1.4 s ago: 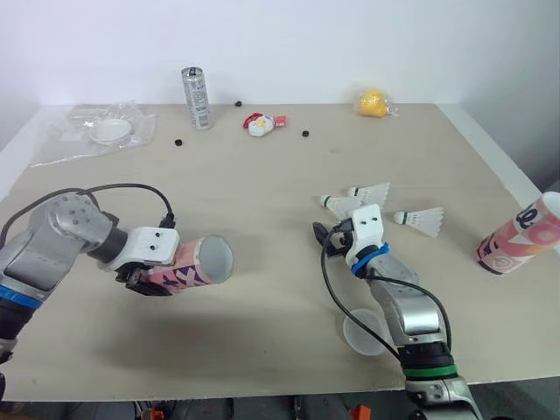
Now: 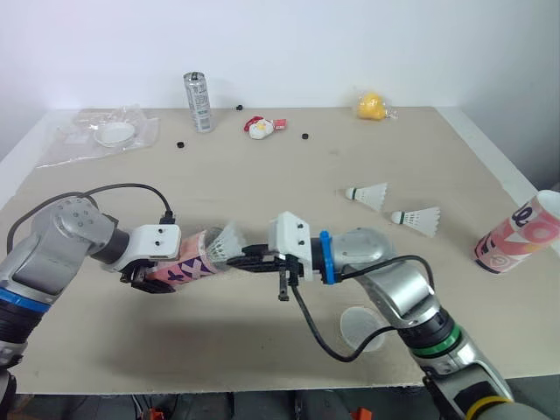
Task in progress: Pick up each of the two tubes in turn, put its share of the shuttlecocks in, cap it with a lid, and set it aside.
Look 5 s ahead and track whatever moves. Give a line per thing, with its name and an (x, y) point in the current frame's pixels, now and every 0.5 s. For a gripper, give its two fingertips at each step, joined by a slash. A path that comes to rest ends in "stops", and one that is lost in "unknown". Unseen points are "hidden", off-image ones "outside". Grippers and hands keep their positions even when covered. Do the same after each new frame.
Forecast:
pink patterned tube: (187, 260) (194, 260) (200, 260) (205, 260) stops
white shuttlecock: (421, 220) (421, 220) (421, 220) (407, 222) (337, 227) (267, 233) hidden hidden hidden hidden hidden
white shuttlecock: (375, 198) (375, 198) (375, 198) (375, 198) (375, 198) (375, 198) (375, 198) (375, 198) (375, 198) (375, 198) (343, 181)
left gripper: (176, 291)/(168, 258) (181, 291)/(173, 258) (186, 291)/(179, 258) (191, 291)/(183, 257) stops
right gripper: (227, 262)/(242, 250) (288, 249)/(310, 239) (349, 236)/(379, 228) (384, 228)/(418, 222) (320, 237)/(340, 232) (256, 247)/(262, 242) (286, 231)/(299, 226) (340, 209)/(366, 203) (365, 197)/(398, 191) (370, 201)/(382, 196) (334, 191)/(338, 186)

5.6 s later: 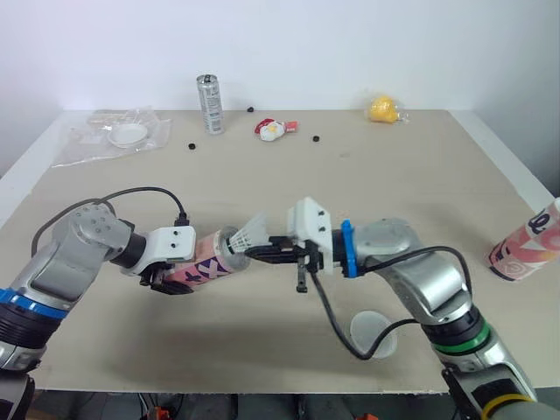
pink patterned tube: (205, 260) (205, 260) (205, 260) (205, 260) (245, 224) (273, 218) (281, 226) (282, 228) stops
white shuttlecock: (248, 236) (229, 249) hidden hidden (270, 192) (276, 199) (281, 206) (282, 209) stops
translucent white round lid: (371, 333) (371, 333) (371, 333) (371, 333) (371, 333) (371, 333) (371, 333) (373, 333) (351, 274) (310, 186) (298, 194)
left gripper: (194, 291)/(185, 256) (194, 291)/(185, 256) (194, 291)/(185, 256) (193, 291)/(185, 256) (245, 264)/(230, 234) (286, 252)/(263, 230) (301, 253)/(273, 235) stops
right gripper: (244, 254)/(247, 249) (234, 265)/(238, 228) (222, 253)/(222, 248) (208, 253)/(208, 248) (300, 248)/(300, 239) (358, 285)/(356, 256) (373, 321)/(368, 281) (370, 325)/(365, 300) (343, 256)/(344, 249) (306, 169)/(310, 160) (293, 180)/(296, 172)

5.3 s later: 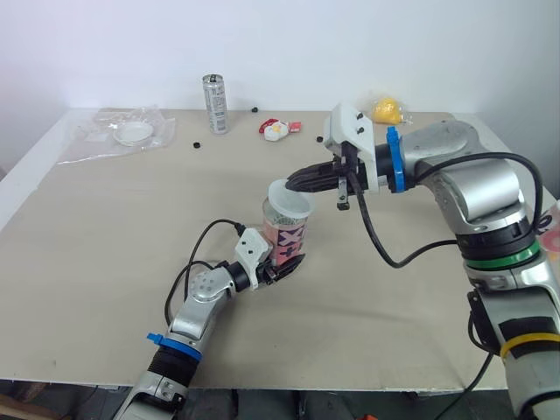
translucent white round lid: (291, 199) (286, 202) (288, 204) (289, 205) (288, 206) (291, 206) (293, 206) (294, 205) (295, 204) (290, 211) (291, 215)
left gripper: (305, 255)/(277, 237) (305, 255)/(277, 237) (305, 255)/(277, 237) (305, 255)/(277, 237) (305, 255)/(277, 237) (306, 255)/(277, 238) (306, 256)/(277, 239) (306, 257)/(277, 239) (306, 257)/(277, 240) (307, 260)/(278, 242) (309, 266)/(277, 243)
right gripper: (285, 186)/(287, 179) (283, 190)/(285, 183) (283, 194)/(283, 187) (283, 196)/(282, 189) (283, 197)/(281, 191) (285, 198)/(282, 192) (283, 187)/(280, 181) (280, 173)/(278, 166) (279, 177)/(277, 171) (279, 218)/(277, 212) (278, 201)/(280, 178)

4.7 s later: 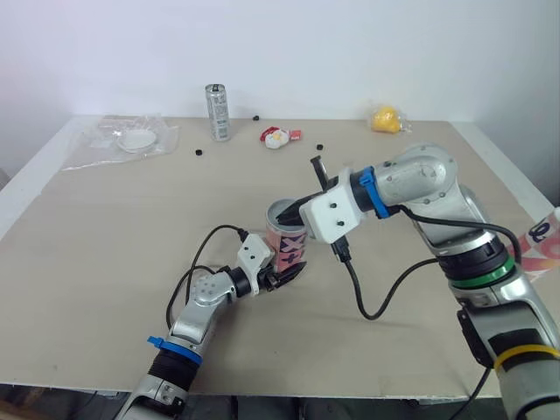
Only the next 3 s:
pink patterned tube: (287, 238) (291, 239) (278, 245) (294, 239) (337, 228) (380, 216) (422, 204)
translucent white round lid: (288, 215) (292, 215) (279, 222) (296, 216) (344, 203) (391, 191) (439, 178)
left gripper: (307, 262)/(278, 243) (311, 269)/(277, 243) (277, 293)/(259, 258) (264, 294)/(254, 257) (285, 275)/(271, 240) (305, 256)/(287, 222) (325, 238)/(304, 205)
right gripper: (278, 223)/(276, 218) (278, 186)/(283, 151) (305, 248)/(316, 214) (296, 277)/(312, 245) (328, 260)/(351, 238) (361, 243)/(391, 230) (394, 226)/(430, 222)

